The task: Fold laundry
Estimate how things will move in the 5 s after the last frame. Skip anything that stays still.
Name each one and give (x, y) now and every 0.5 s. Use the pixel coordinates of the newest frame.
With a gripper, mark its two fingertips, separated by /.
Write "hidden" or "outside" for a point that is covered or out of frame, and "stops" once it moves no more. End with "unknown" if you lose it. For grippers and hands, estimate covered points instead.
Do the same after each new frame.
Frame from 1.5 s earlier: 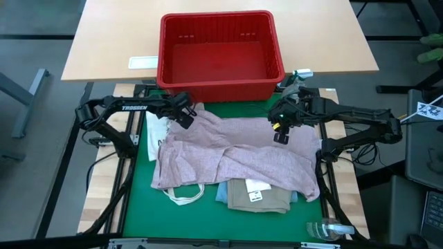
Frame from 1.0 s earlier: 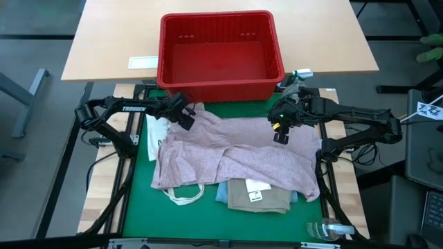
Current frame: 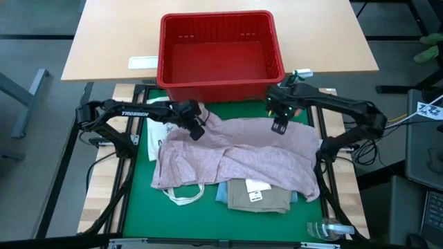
pink shirt: (236, 151) (236, 152) (236, 152) (236, 152) (236, 153) (236, 153) (236, 157) (236, 161) (235, 164) stops
robot's left gripper: (198, 125)/(198, 125) (198, 130)/(198, 130) (198, 130)/(198, 130) (198, 130)/(198, 130) (197, 129)/(197, 129) (193, 127)/(193, 127) (186, 139)/(186, 139) (168, 160)/(168, 160) (168, 167)/(168, 168) (166, 171)/(167, 173) (167, 174)/(169, 178)
robot's right gripper: (278, 124)/(281, 118) (273, 122)/(276, 117) (272, 122)/(274, 117) (272, 121)/(275, 116) (273, 123)/(274, 120) (278, 125)/(278, 125) (277, 138)/(277, 137) (282, 163)/(282, 163) (282, 176)/(282, 176) (281, 180)/(281, 180) (282, 183)/(282, 179)

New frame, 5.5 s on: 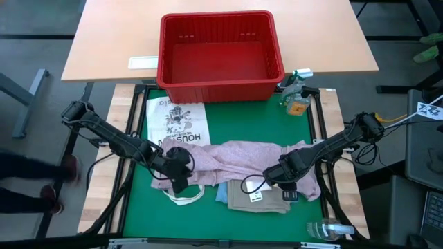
robot's left gripper: (190, 173)/(191, 176) (190, 152)/(194, 158) (187, 162)/(191, 167) (185, 176)/(185, 177) (182, 184)/(182, 185) (186, 178)/(188, 181) (192, 174)/(192, 175) (194, 168)/(194, 168) (193, 167)/(194, 170) (186, 166)/(187, 168) (166, 167)/(167, 168)

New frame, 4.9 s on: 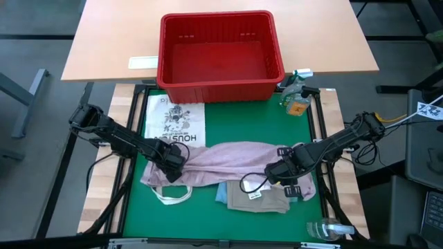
robot's left gripper: (168, 167)/(169, 168) (160, 165)/(162, 167) (164, 167)/(166, 169) (165, 167)/(166, 169) (166, 167)/(168, 170) (166, 167)/(168, 169) (167, 167)/(169, 170) (169, 169)/(170, 171) (166, 175)/(167, 177) (168, 174)/(170, 177) (169, 178)/(170, 180)
robot's right gripper: (284, 181)/(283, 174) (291, 166)/(290, 160) (288, 144)/(289, 138) (283, 150)/(282, 144) (279, 152)/(278, 146) (284, 150)/(284, 149) (295, 163)/(295, 163) (309, 188)/(309, 188) (314, 197)/(314, 196) (314, 199)/(313, 194) (320, 195)/(320, 188)

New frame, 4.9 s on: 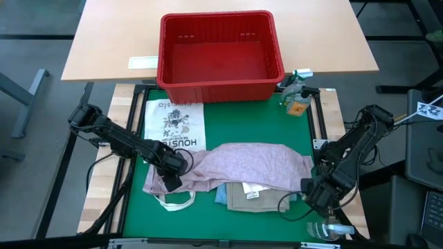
robot's left gripper: (169, 177)/(171, 179) (174, 180)/(175, 183) (181, 180)/(182, 183) (199, 168)/(200, 171) (189, 174)/(191, 177) (190, 176)/(191, 178) (195, 178)/(196, 179) (198, 177)/(200, 182) stops
robot's right gripper: (321, 201)/(321, 194) (309, 177)/(308, 170) (300, 158)/(300, 151) (301, 161)/(302, 156) (301, 167)/(303, 161) (308, 175)/(310, 170) (310, 164)/(312, 158) (301, 162)/(302, 156) (303, 187)/(303, 181) (303, 194)/(303, 187) (299, 197)/(300, 190)

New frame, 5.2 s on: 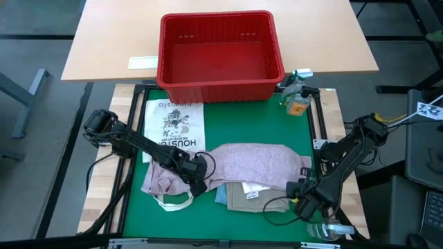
pink shirt: (228, 169) (228, 169) (228, 168) (228, 167) (227, 167) (222, 166) (207, 167) (203, 167) stops
robot's left gripper: (198, 180)/(201, 185) (198, 180)/(201, 184) (199, 180)/(201, 184) (201, 179)/(203, 184) (206, 185)/(208, 189) (217, 186)/(218, 190) (204, 172)/(205, 177) (199, 172)/(200, 177) (203, 175)/(205, 180) (212, 162)/(214, 169) (215, 164)/(217, 173)
robot's right gripper: (299, 196)/(300, 189) (298, 192)/(299, 185) (302, 184)/(302, 183) (308, 177)/(308, 177) (292, 171)/(292, 171) (273, 154)/(273, 154) (238, 167)/(238, 166) (223, 181)/(223, 181) (221, 176)/(221, 176) stops

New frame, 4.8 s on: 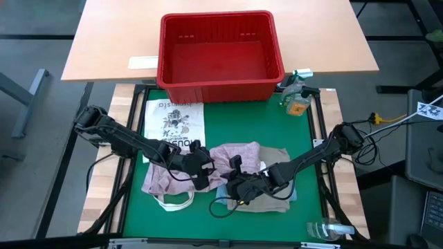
robot's left gripper: (215, 162)/(216, 169) (211, 170)/(212, 180) (194, 176)/(195, 185) (197, 179)/(198, 188) (207, 183)/(207, 193) (216, 171)/(218, 181) (217, 180)/(219, 189) (217, 183)/(218, 193) (225, 181)/(227, 190) (224, 180)/(225, 189) (219, 187)/(220, 197)
robot's right gripper: (221, 176)/(221, 176) (215, 166)/(215, 165) (210, 172)/(210, 171) (211, 177)/(210, 173) (219, 173)/(217, 163) (242, 163)/(240, 154) (251, 163)/(250, 155) (254, 163)/(253, 154) (256, 167)/(255, 158) (250, 181)/(247, 171) (249, 185)/(247, 176)

